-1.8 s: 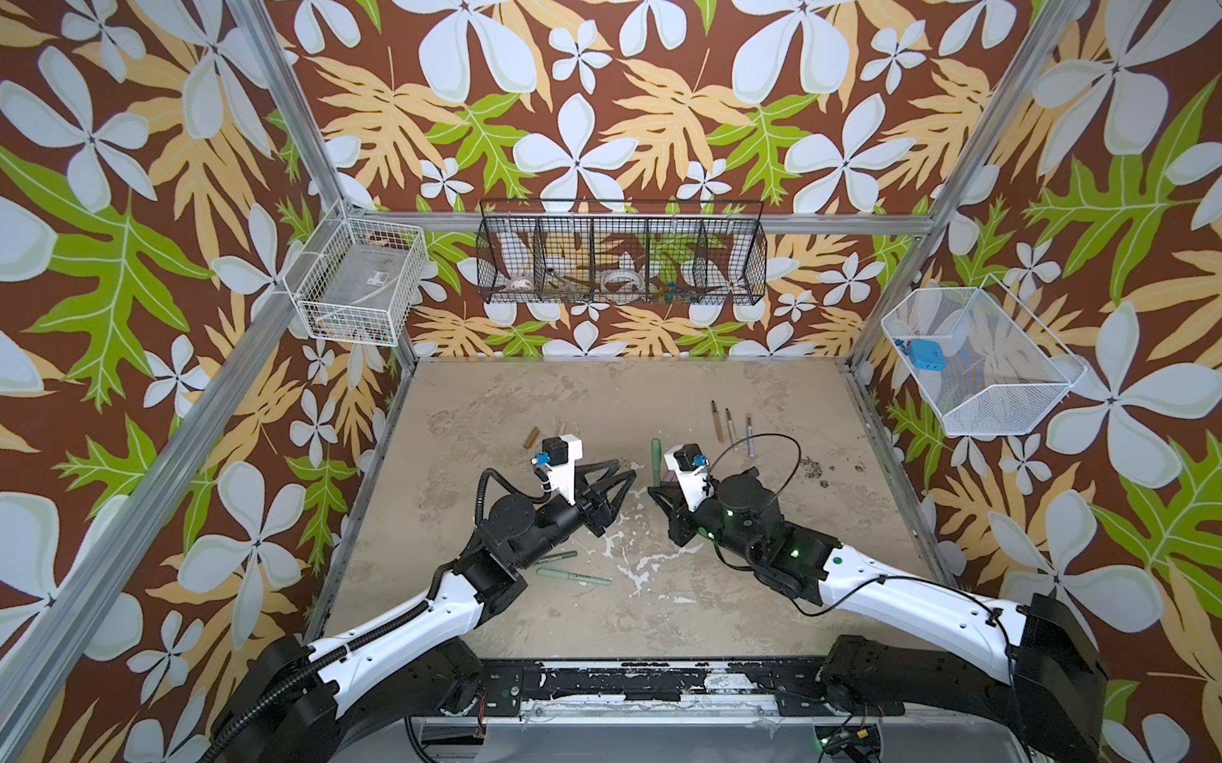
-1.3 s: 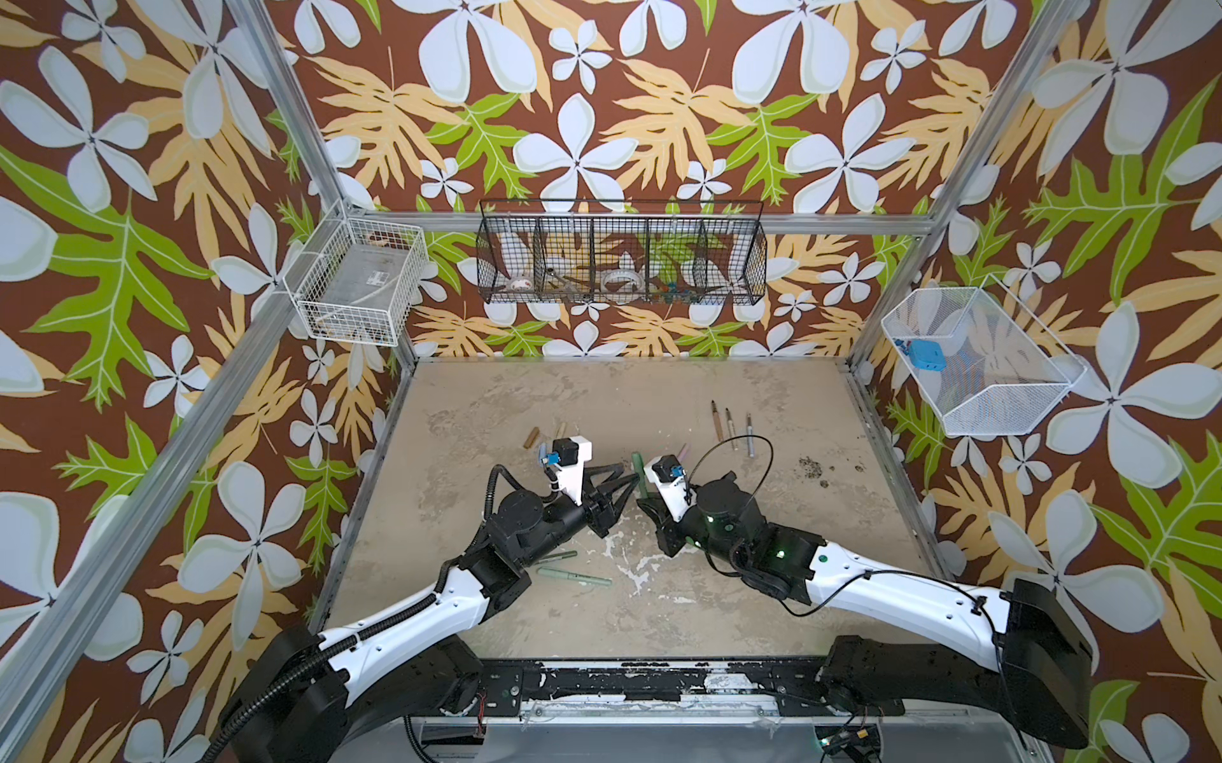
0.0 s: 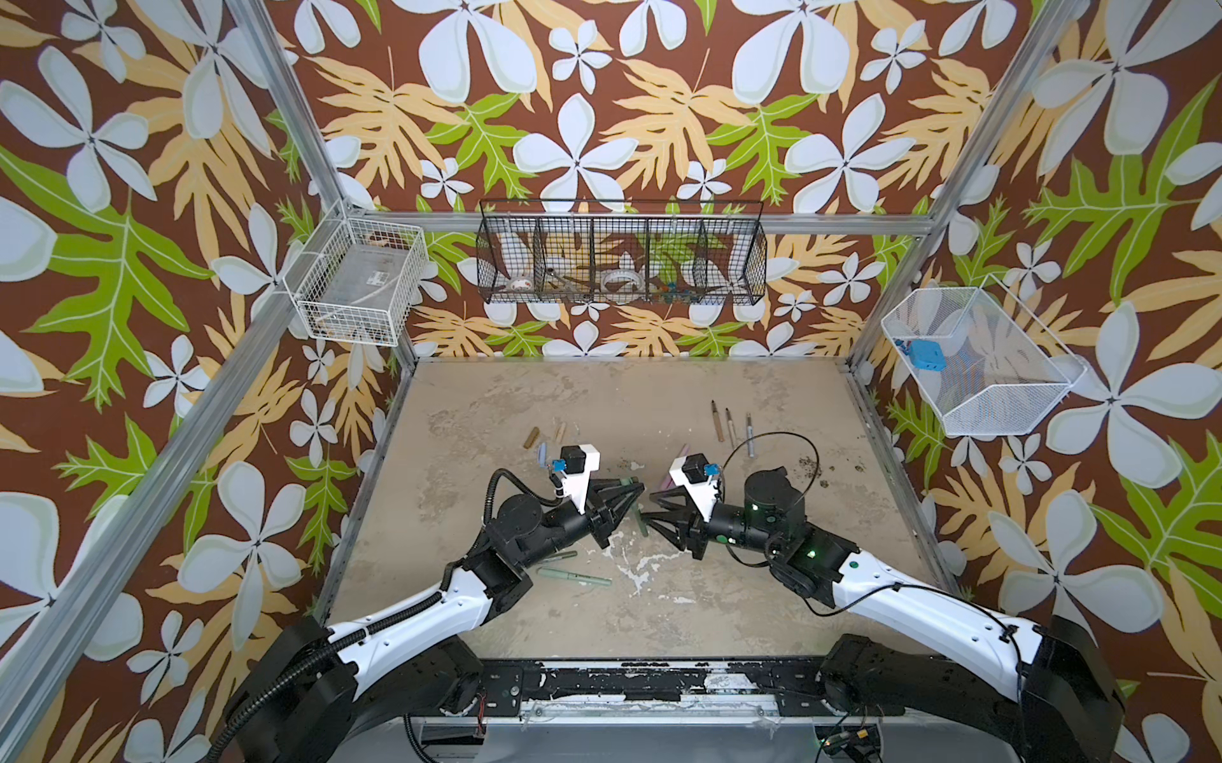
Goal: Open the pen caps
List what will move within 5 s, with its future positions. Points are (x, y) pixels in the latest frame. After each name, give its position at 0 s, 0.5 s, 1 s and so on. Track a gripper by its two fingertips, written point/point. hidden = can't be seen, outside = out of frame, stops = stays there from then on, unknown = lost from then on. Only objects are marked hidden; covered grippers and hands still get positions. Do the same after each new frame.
robot's right gripper: (641, 517)/(649, 500) (634, 525)/(636, 518) (632, 522)/(632, 520) (633, 509)/(635, 507) (631, 515)/(632, 513) (631, 517)/(632, 515) (628, 513)/(630, 511) (631, 522)/(631, 520) (619, 517)/(621, 515) (628, 520)/(629, 518) (617, 520)/(618, 518)

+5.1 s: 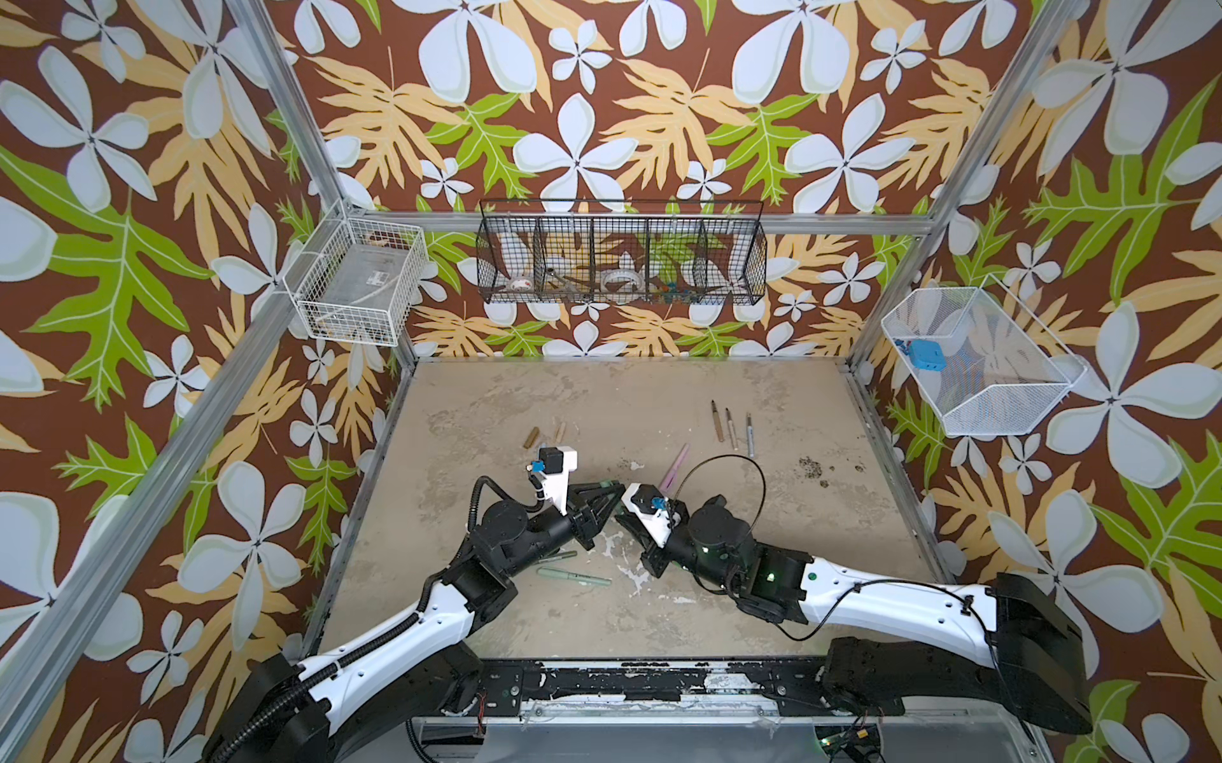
dark green pen body: (619, 504) (624, 504) (629, 505) (637, 507) (647, 512) (648, 513) (644, 512) (641, 511) (657, 493) (680, 469) hidden
dark green pen cap: (613, 488) (617, 485) (620, 482) (627, 481) (643, 491) (642, 490) (629, 481) (616, 471) hidden hidden hidden
robot's left gripper: (618, 482)/(621, 485) (617, 483)/(620, 485) (623, 486)/(626, 488) (634, 477)/(637, 479) (651, 489)/(654, 492) (656, 493)/(658, 496) (646, 485)/(648, 488) (624, 467)/(627, 469) (608, 460)/(612, 462) (580, 456)/(584, 455) (564, 468)/(568, 467)
robot's right gripper: (617, 519)/(619, 517) (619, 522)/(620, 520) (622, 530)/(626, 521) (635, 545)/(646, 516) (638, 530)/(645, 515) (637, 529)/(640, 522) (633, 517)/(636, 515) (645, 520)/(647, 517) (645, 525)/(646, 522) (692, 478)/(695, 477) (743, 448)/(746, 449)

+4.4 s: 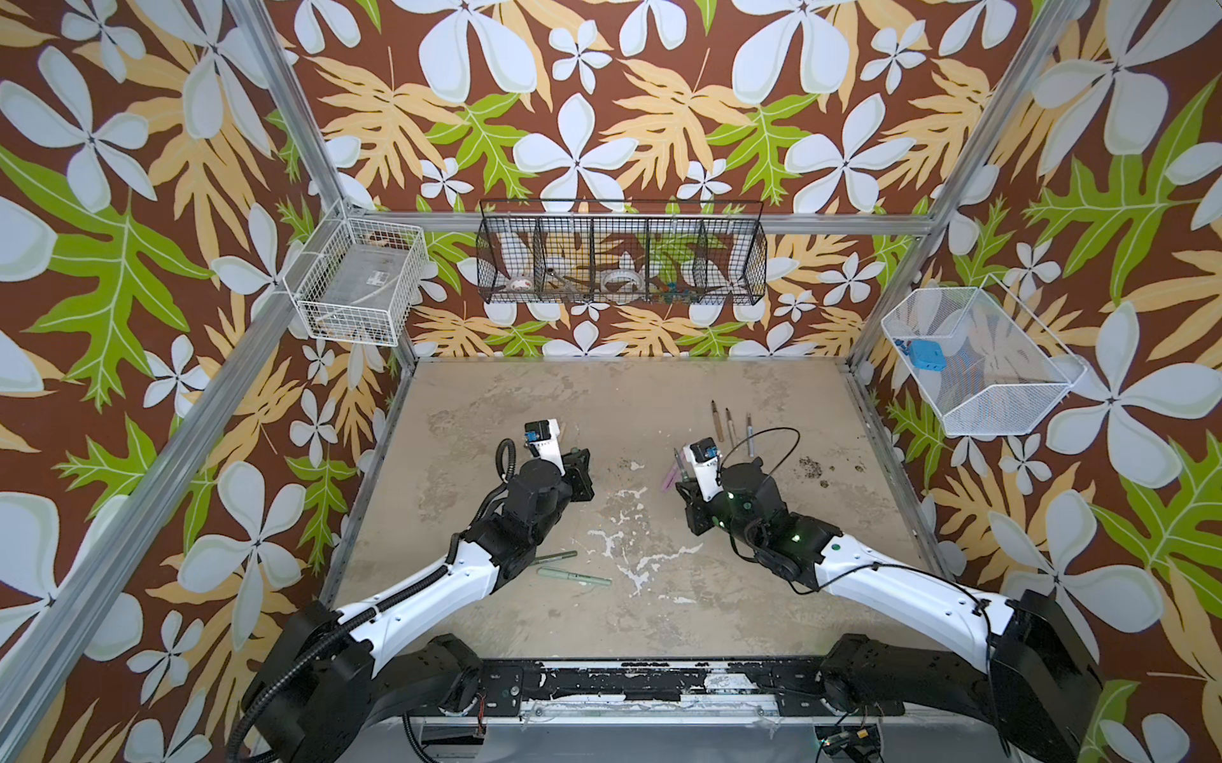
dark green pen body: (680, 469) hidden hidden hidden hidden (766, 444) hidden hidden hidden hidden hidden
robot's left gripper: (583, 453)/(587, 453) (564, 464)/(568, 463) (562, 476)/(566, 475) (561, 471)/(565, 470) (558, 470)/(565, 469) (552, 476)/(567, 475) (580, 467)/(597, 468) (628, 475)/(645, 482) (665, 471)/(682, 475) (672, 464)/(683, 467) (671, 458)/(679, 460)
robot's right gripper: (678, 485)/(681, 483) (735, 455)/(738, 455) (764, 429)/(767, 430) (766, 437)/(768, 438) (763, 443)/(773, 446) (767, 431)/(780, 435) (731, 433)/(748, 436) (708, 477)/(724, 476) (719, 472)/(737, 473) stops

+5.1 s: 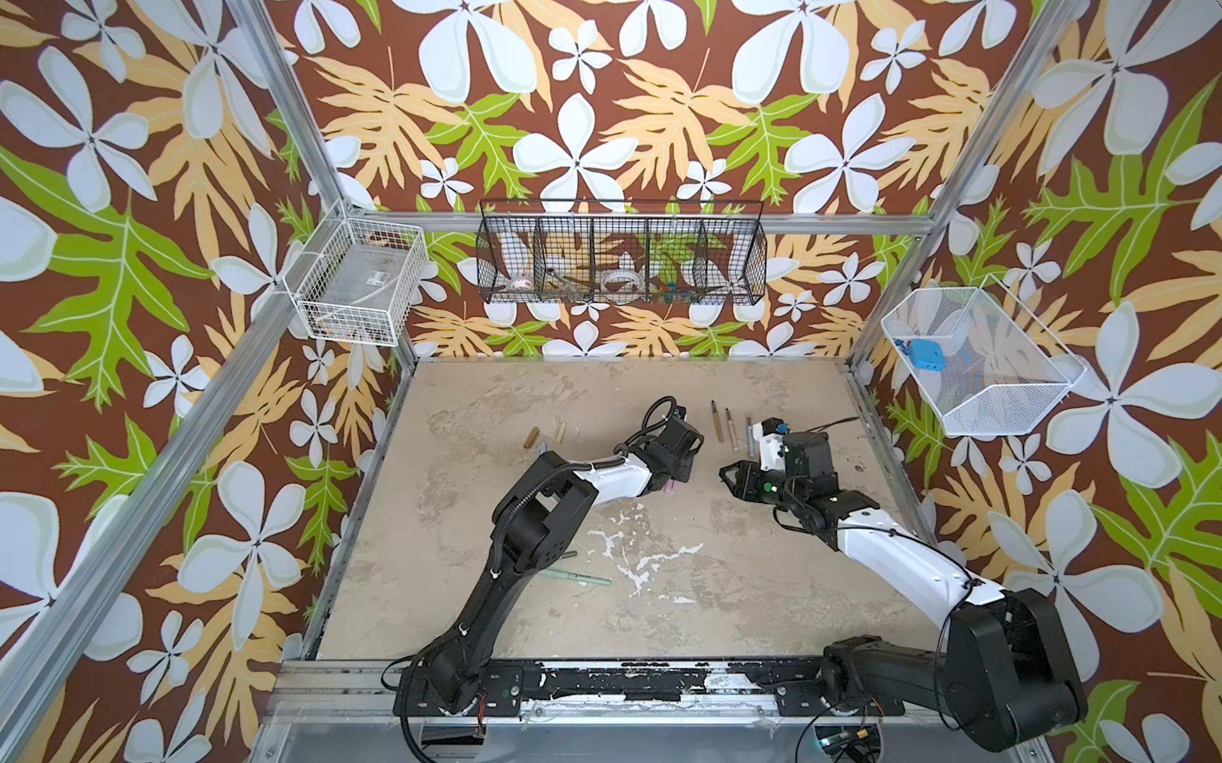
pink pen body: hidden hidden (636, 488) (630, 495) (634, 496) (638, 498) (642, 496) (653, 464) (644, 454) (651, 437) (655, 435)
pink pen cap: (670, 481) hidden (624, 511) (614, 533) (617, 526) hidden hidden (640, 477) (640, 439) (655, 404) (660, 402)
robot's left gripper: (672, 457)/(680, 459) (667, 460)/(670, 461) (646, 474)/(650, 476) (633, 487)/(636, 489) (637, 489)/(640, 492) (641, 493)/(644, 496) (645, 496)/(647, 499) (615, 465)/(636, 477) (599, 401)/(628, 399) (613, 397)/(637, 397) (633, 409)/(652, 412)
robot's right gripper: (721, 472)/(735, 474) (722, 470)/(737, 472) (713, 472)/(725, 469) (678, 489)/(688, 478) (657, 492)/(664, 485) (649, 486)/(656, 483) (647, 488)/(649, 487) (663, 448)/(664, 448) (644, 472)/(645, 470) stops

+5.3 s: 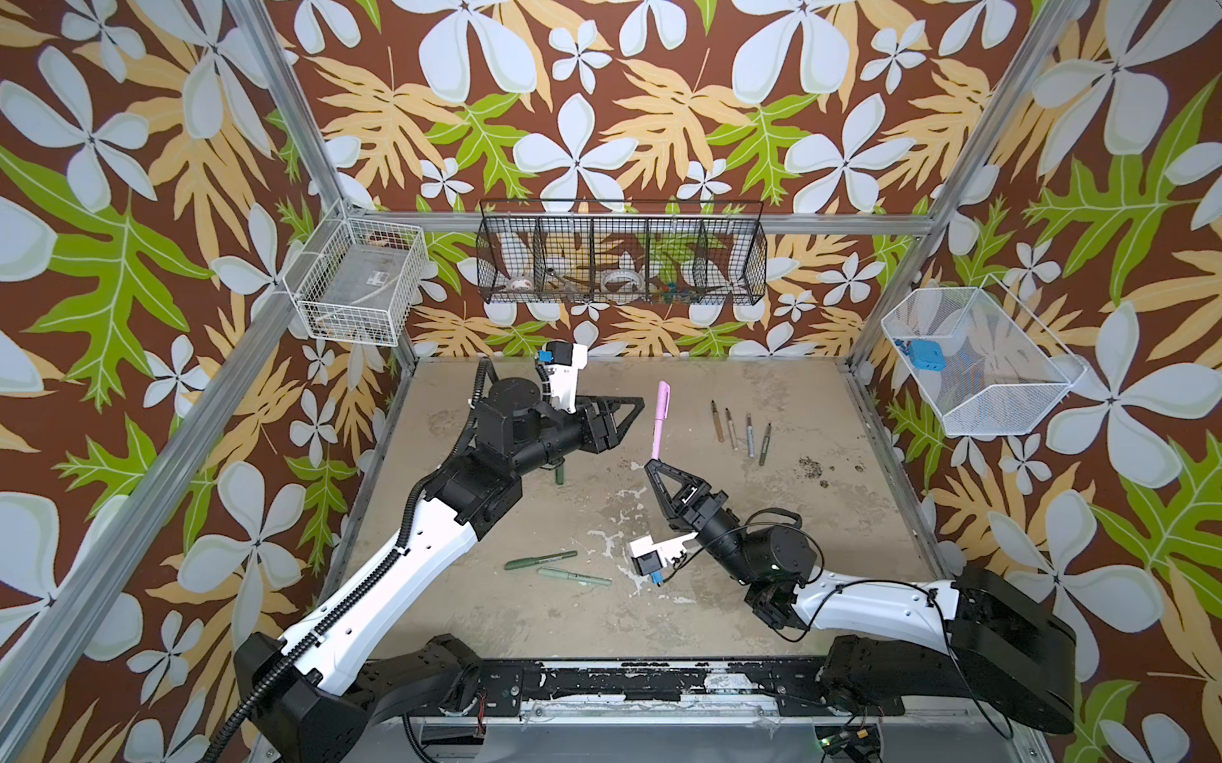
pink pen body: (657, 433) (653, 439) (649, 444) (639, 450) (628, 456) (623, 491) (627, 516) (636, 525) stops
pink pen cap: (663, 401) (659, 404) (655, 408) (642, 413) (630, 418) (624, 455) (629, 483) (640, 493) stops
robot's left gripper: (622, 402)/(643, 404) (647, 412)/(661, 414) (656, 415)/(662, 416) (657, 410)/(660, 411) (634, 420)/(637, 421) (626, 462)/(629, 464) (634, 486)/(636, 489) (644, 496)/(646, 500) (646, 499)/(647, 502) (647, 500)/(648, 503) (636, 488)/(644, 503)
robot's right gripper: (648, 464)/(649, 464) (645, 468)/(646, 468) (641, 474)/(642, 474) (639, 481)/(646, 476) (644, 476)/(663, 452) (657, 495)/(668, 472) (640, 526)/(644, 508) (635, 527)/(637, 512) (632, 528)/(632, 520) stops

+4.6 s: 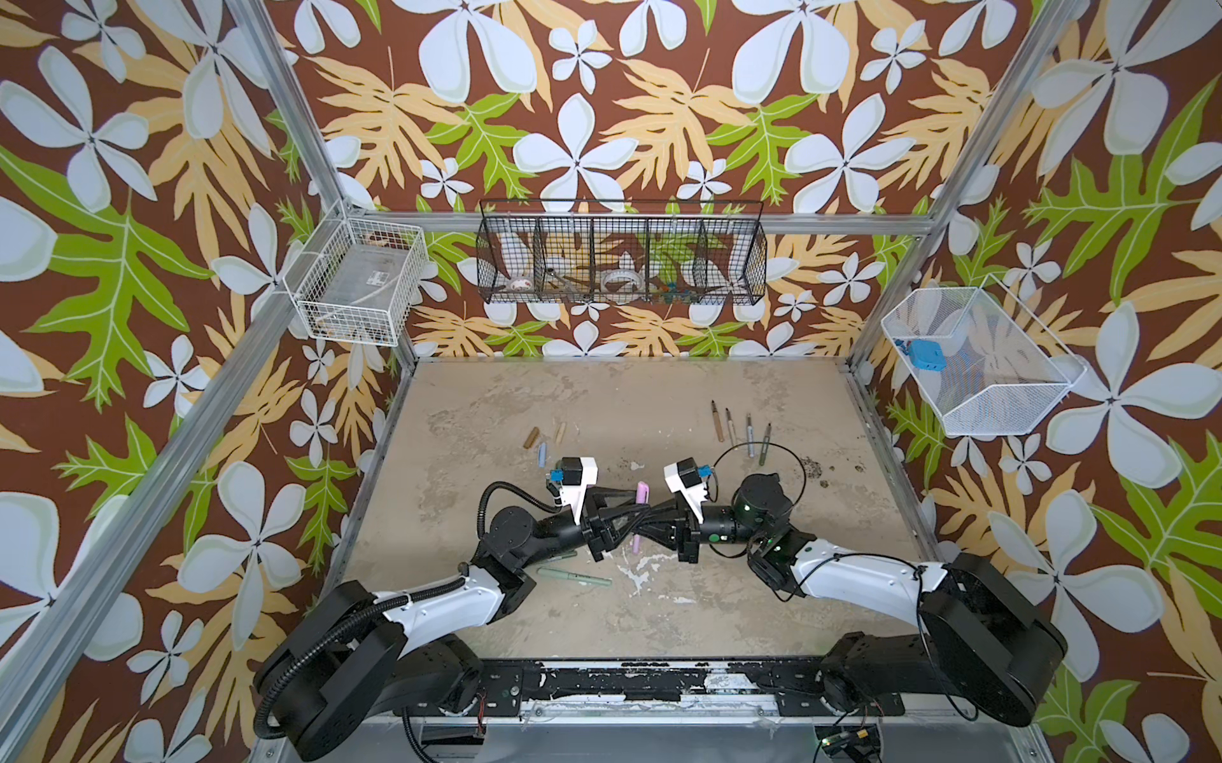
pink pen body: (638, 528) (636, 528) (636, 530) (628, 520) (619, 514) (613, 512) (607, 510) (605, 509) (645, 485) (702, 459) (720, 454)
pink pen cap: (642, 496) (636, 496) (636, 498) (626, 488) (612, 482) (602, 479) (592, 476) (585, 472) (563, 458) hidden hidden
robot's left gripper: (643, 495)/(648, 507) (637, 488)/(644, 503) (645, 498)/(646, 501) (633, 485)/(636, 488) (616, 480)/(619, 482) (609, 483)/(611, 485) (604, 480)/(607, 482) (594, 470)/(597, 472) (568, 457)/(572, 458) (557, 457)/(561, 456) (535, 479)/(540, 478)
robot's right gripper: (630, 525)/(630, 522) (627, 526)/(627, 524) (626, 531)/(626, 529) (620, 522)/(621, 520) (614, 516)/(616, 513) (606, 523)/(606, 521) (599, 518)/(600, 516) (604, 522)/(605, 520) (641, 499)/(643, 498) (699, 470)/(701, 470) (715, 471)/(717, 471)

